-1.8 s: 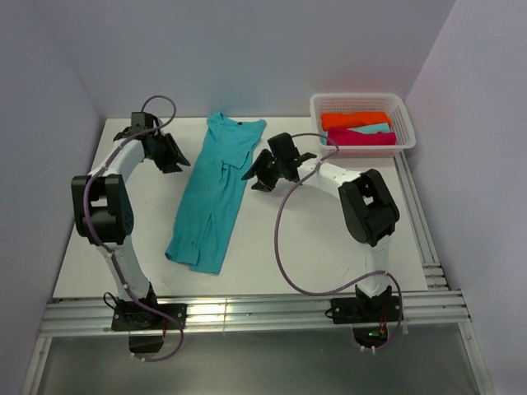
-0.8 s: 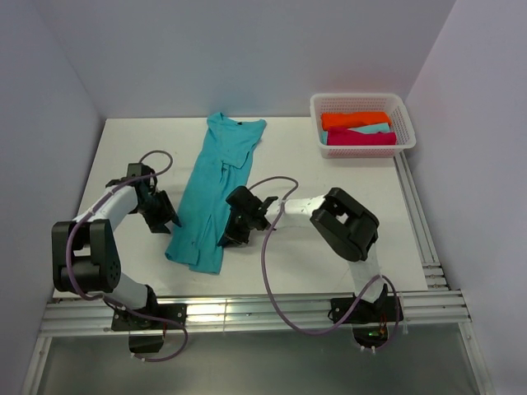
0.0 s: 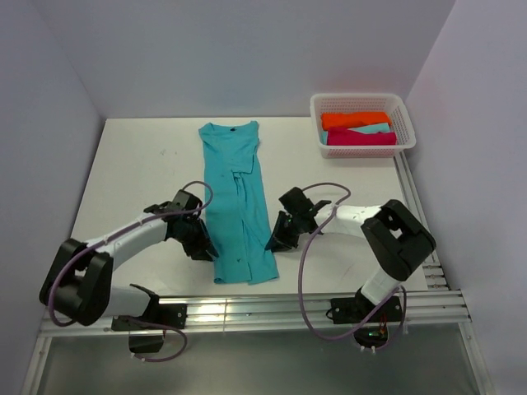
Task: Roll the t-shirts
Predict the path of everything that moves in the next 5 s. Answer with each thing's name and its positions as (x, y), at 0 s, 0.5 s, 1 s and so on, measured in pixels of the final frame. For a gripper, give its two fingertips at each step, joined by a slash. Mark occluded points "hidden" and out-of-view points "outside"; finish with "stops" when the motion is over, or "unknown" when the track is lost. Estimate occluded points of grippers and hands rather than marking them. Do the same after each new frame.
teal t-shirt: (236, 204) (236, 204) (236, 204) (236, 204) (236, 204) (236, 204) (236, 203) (235, 198) (235, 191) stops
robot's left gripper: (212, 258)/(217, 255) (212, 276)/(223, 268) (215, 282)/(220, 278) (214, 291)/(223, 283) (212, 283)/(218, 279) (215, 281)/(215, 281) (219, 279)/(219, 279) (218, 261)/(218, 261) (214, 246)/(214, 246) (213, 236)/(213, 236) (214, 228)/(214, 228)
robot's right gripper: (266, 248)/(270, 251) (278, 258)/(288, 261) (273, 269)/(284, 271) (273, 271)/(282, 273) (273, 273)/(280, 274) (278, 276)/(278, 276) (276, 273)/(276, 273) (273, 257)/(273, 257) (268, 238)/(268, 238) (269, 226)/(269, 226) (268, 216)/(268, 216)

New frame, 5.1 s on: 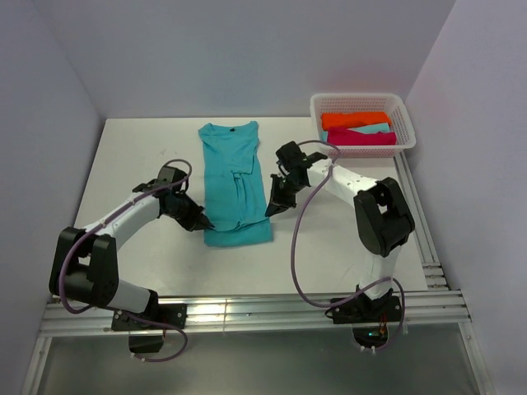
robot's left gripper: (213, 226)/(213, 226) (205, 228)/(216, 212) (198, 234)/(210, 221) (204, 244)/(211, 237) (208, 245)/(209, 244) (206, 246)/(213, 240) (201, 250)/(211, 243) (205, 252)/(210, 248) (205, 252)/(211, 247) (211, 247)/(211, 247) (211, 256)/(211, 256)
robot's right gripper: (267, 215)/(267, 215) (262, 204)/(273, 208) (271, 221)/(283, 226) (263, 231)/(273, 234) (269, 237)/(269, 237) (268, 238)/(271, 239) (263, 239)/(272, 243) (263, 246)/(263, 246) (264, 246)/(264, 246) (266, 246)/(266, 246) (270, 249)/(270, 249)

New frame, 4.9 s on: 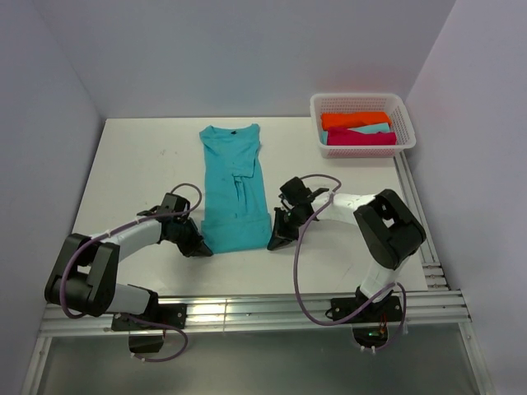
teal t-shirt: (235, 191) (235, 193) (234, 188) (234, 182) stops
robot's left gripper: (211, 253)/(211, 253) (213, 252)/(213, 252) (210, 238)/(210, 238) (210, 216)/(210, 216) (207, 205)/(207, 205) (210, 200)/(210, 200) (204, 200)/(211, 192) (221, 199)/(227, 194) (225, 219)/(229, 216) stops
robot's right gripper: (269, 248)/(269, 248) (270, 246)/(270, 246) (268, 226)/(268, 226) (264, 209)/(264, 209) (261, 201)/(261, 201) (260, 197)/(260, 197) (258, 191)/(267, 196) (246, 200)/(246, 200) (238, 221)/(238, 221) (256, 215)/(256, 215) (265, 215)/(265, 215)

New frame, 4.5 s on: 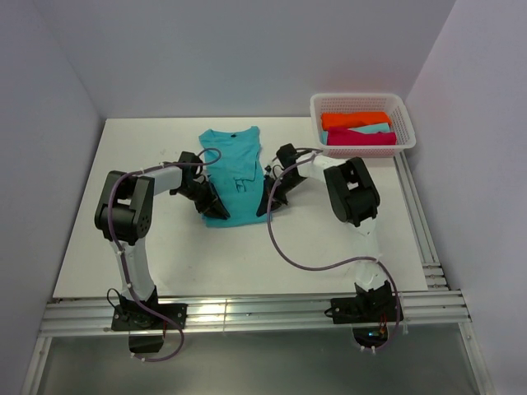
teal t-shirt: (234, 179) (234, 179) (233, 179) (232, 179) (232, 179) (232, 179) (232, 179) (232, 179) (240, 185) stops
robot's left gripper: (226, 218)/(228, 216) (225, 217)/(228, 215) (210, 207)/(218, 201) (196, 218)/(210, 209) (181, 220)/(200, 210) (178, 210)/(196, 202) (186, 223)/(202, 215) (187, 222)/(202, 215) (203, 227)/(219, 225) (216, 229)/(229, 230) (222, 233)/(234, 235)
robot's right gripper: (257, 215)/(257, 215) (265, 215)/(265, 215) (265, 211)/(275, 215) (263, 211)/(275, 215) (268, 216)/(281, 216) (266, 220)/(279, 217) (263, 220)/(272, 216) (261, 220)/(262, 219) (274, 226)/(274, 226) (283, 223)/(283, 223) (283, 223)/(283, 223)

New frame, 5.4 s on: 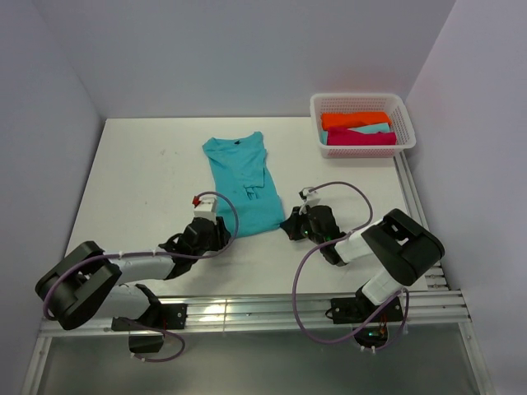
teal t-shirt: (243, 187) (244, 191) (247, 197) (251, 206) (252, 205) (251, 199) (251, 198) stops
robot's left gripper: (219, 232)/(230, 233) (226, 234)/(226, 234) (230, 241)/(230, 241) (231, 251)/(231, 251) (234, 244)/(234, 244) (225, 231)/(225, 231) (223, 224)/(223, 224) (225, 210)/(225, 210) (223, 209)/(223, 209) (215, 200)/(227, 191) (220, 198)/(232, 192)
robot's right gripper: (282, 224)/(282, 224) (281, 225)/(281, 225) (281, 237)/(281, 237) (286, 249)/(286, 249) (286, 241)/(286, 241) (286, 229)/(286, 229) (282, 213)/(282, 213) (281, 204)/(281, 204) (278, 201)/(278, 201) (272, 191)/(281, 194) (273, 192)/(273, 192)

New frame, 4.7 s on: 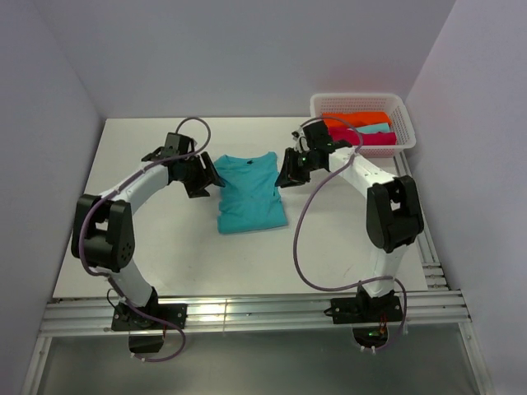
robot's left gripper: (210, 194)/(224, 185) (233, 212)/(244, 207) (236, 211)/(245, 205) (231, 198)/(239, 192) (230, 190)/(239, 184) (234, 190)/(242, 185) (238, 210)/(245, 204) (239, 215)/(246, 210) (223, 203)/(233, 200) (204, 229)/(217, 228) (209, 227)/(222, 226)
robot's right gripper: (277, 185)/(280, 186) (263, 202)/(263, 202) (253, 218)/(253, 218) (253, 210)/(253, 210) (250, 202)/(250, 202) (252, 193)/(252, 193) (260, 216)/(260, 216) (263, 220)/(263, 220) (274, 208)/(278, 210) (290, 223)/(300, 222) (283, 222)/(293, 220)

